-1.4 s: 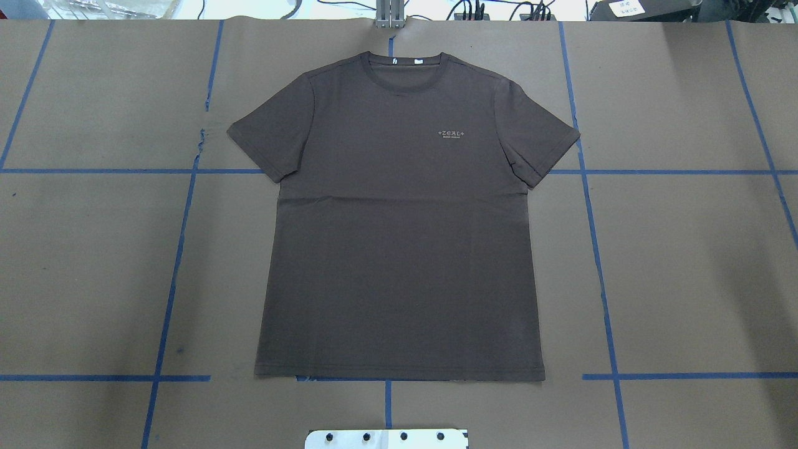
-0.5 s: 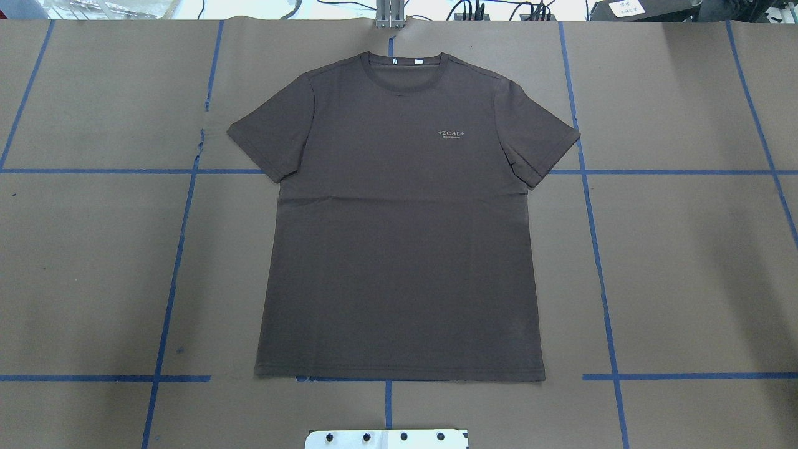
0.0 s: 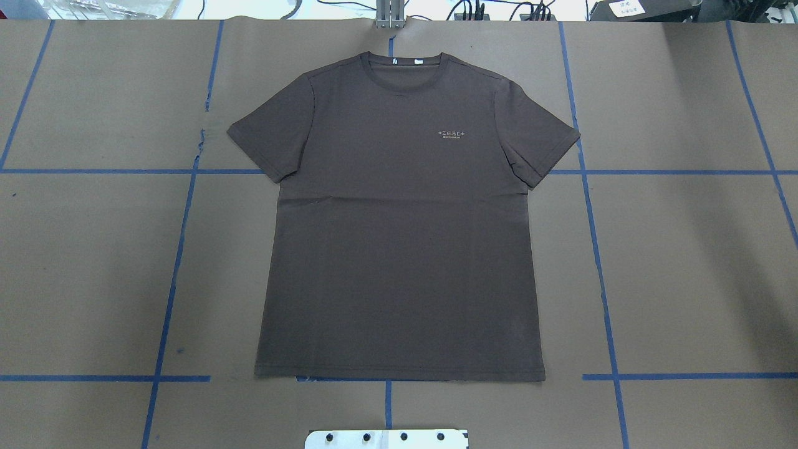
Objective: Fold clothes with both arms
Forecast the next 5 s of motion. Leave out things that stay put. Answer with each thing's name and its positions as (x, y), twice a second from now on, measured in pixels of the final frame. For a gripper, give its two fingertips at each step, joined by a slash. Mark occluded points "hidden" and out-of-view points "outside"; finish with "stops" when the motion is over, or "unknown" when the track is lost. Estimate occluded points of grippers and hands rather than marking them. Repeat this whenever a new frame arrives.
robot's right gripper: outside (773, 80)/outside (640, 82)/(676, 86) (575, 118)/(600, 120) (569, 120)/(588, 120) (573, 126)/(591, 127) (571, 129)/(589, 130) (568, 128)/(583, 128) (568, 128)/(580, 128) (566, 122)/(566, 122) (569, 121)/(569, 121)

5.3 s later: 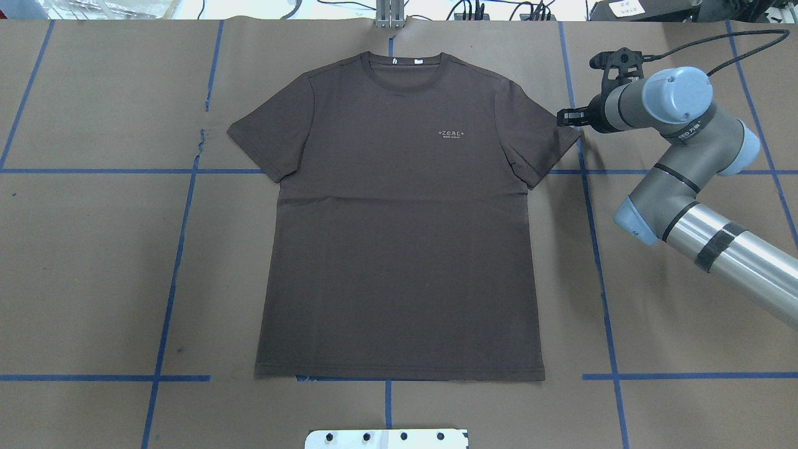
robot's left gripper: outside outside outside outside outside outside outside outside outside (94, 53)/(137, 72) (162, 86)/(198, 90)
robot's right gripper: (563, 122)/(583, 121) (564, 126)/(586, 125) (565, 127)/(582, 126) (564, 128)/(576, 128) (562, 124)/(563, 124) (519, 105)/(520, 105) (469, 105)/(470, 105) (446, 99)/(475, 101) (514, 55)/(559, 55) (661, 38)/(706, 32) (728, 71)/(771, 59)

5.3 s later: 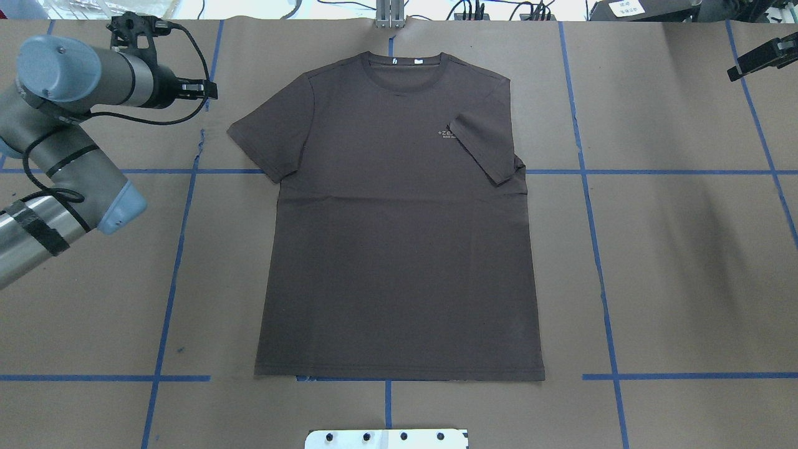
robot's left gripper: (189, 95)/(218, 95) (216, 123)/(242, 123) (224, 129)/(248, 128) (223, 130)/(246, 130) (225, 130)/(244, 130) (232, 132)/(243, 132) (253, 126)/(254, 126) (286, 112)/(287, 112) (310, 120)/(311, 120) (307, 121)/(328, 120) (287, 135)/(332, 136)
robot's right gripper: (732, 75)/(775, 63) (733, 75)/(776, 63) (733, 76)/(776, 64) (733, 78)/(776, 65) (733, 78)/(776, 66) (734, 78)/(777, 66) (735, 79)/(778, 67) (734, 78)/(777, 66) (733, 76)/(776, 64) (727, 77)/(771, 66) (653, 113)/(699, 113)

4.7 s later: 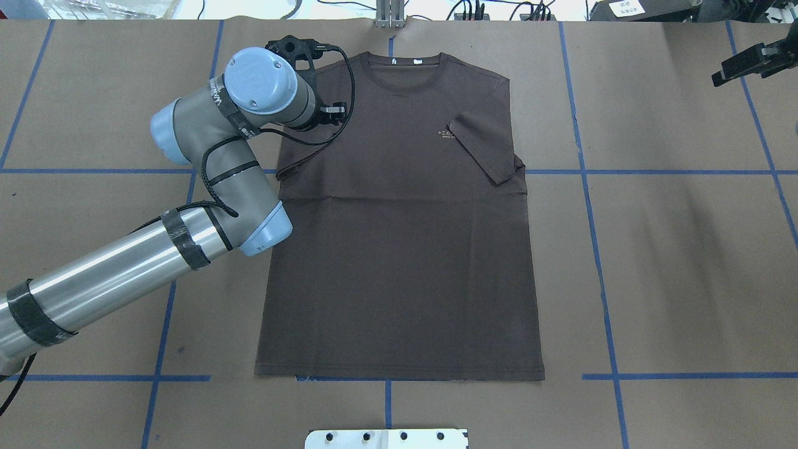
robot's left gripper: (304, 122)/(335, 121) (289, 154)/(334, 156) (287, 235)/(333, 236) (273, 319)/(319, 316) (260, 346)/(298, 342) (247, 359)/(285, 356) (250, 368)/(284, 366) (255, 369)/(281, 368) (268, 368)/(270, 368) (272, 367)/(272, 367) (274, 360)/(274, 360)
robot's right gripper: (712, 81)/(756, 73) (626, 139)/(673, 142) (549, 251)/(597, 260) (530, 319)/(579, 328) (528, 325)/(579, 334) (528, 325)/(578, 334) (528, 324)/(578, 333) (528, 324)/(578, 333) (528, 324)/(577, 333) (532, 324)/(572, 337) (529, 344)/(568, 356)

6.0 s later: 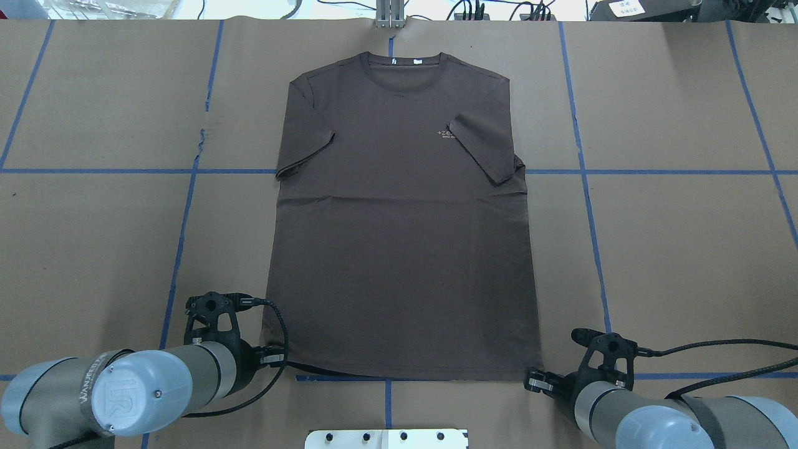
dark brown T-shirt: (400, 224) (401, 230) (403, 235) (404, 241) (399, 258) (397, 214) (394, 204) (394, 197) stops
robot's left gripper: (270, 351)/(270, 351) (269, 348)/(269, 348) (268, 348)/(269, 348) (243, 367)/(243, 367) (224, 344)/(225, 344) (236, 216)/(236, 216) (250, 152)/(250, 152) (269, 124)/(270, 124) (274, 128)/(274, 128) (274, 132)/(275, 132) (247, 135)/(277, 141)
robot's right gripper: (532, 373)/(559, 380) (532, 378)/(536, 379) (533, 370)/(534, 370) (563, 379)/(564, 379) (583, 354)/(585, 355) (544, 236)/(545, 237) (527, 147)/(528, 147) (506, 119)/(507, 119) (502, 132)/(502, 132) (505, 138)/(508, 139) (504, 125)/(535, 129)

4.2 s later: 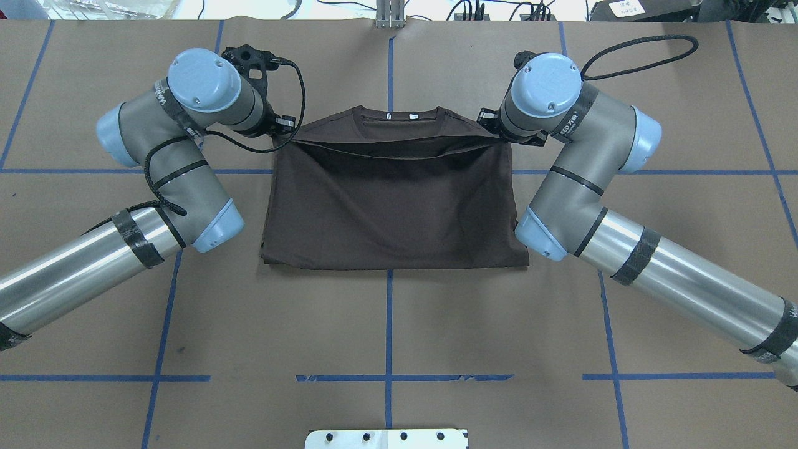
dark brown T-shirt: (394, 193) (394, 193) (394, 193) (394, 193) (394, 193) (394, 193) (394, 193) (388, 192) (351, 184) (315, 152) (304, 146)
robot's left gripper: (274, 131)/(275, 131) (266, 131)/(278, 133) (231, 155)/(274, 164) (246, 231)/(280, 230) (264, 256)/(282, 255) (262, 258)/(280, 256) (266, 259)/(277, 258) (264, 254)/(265, 254) (207, 165)/(208, 165) (205, 77)/(206, 77) (195, 60)/(209, 62)
robot's right gripper: (504, 137)/(505, 138) (502, 131)/(517, 134) (506, 124)/(550, 129) (509, 124)/(554, 129) (509, 123)/(554, 128) (509, 124)/(555, 129) (511, 125)/(556, 130) (512, 127)/(557, 131) (510, 129)/(555, 134) (501, 129)/(546, 134) (457, 130)/(499, 140)

